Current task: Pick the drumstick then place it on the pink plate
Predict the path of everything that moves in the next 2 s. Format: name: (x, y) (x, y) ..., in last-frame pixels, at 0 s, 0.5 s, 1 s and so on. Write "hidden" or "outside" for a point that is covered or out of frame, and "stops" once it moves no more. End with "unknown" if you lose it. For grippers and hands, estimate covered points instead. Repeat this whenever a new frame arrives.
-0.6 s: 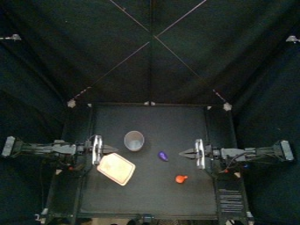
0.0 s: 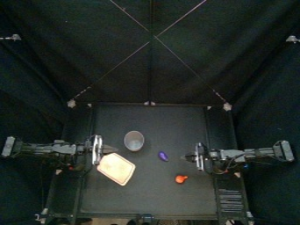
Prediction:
robot's right gripper: (186, 157) (187, 166) (187, 173) (185, 176) (185, 175)

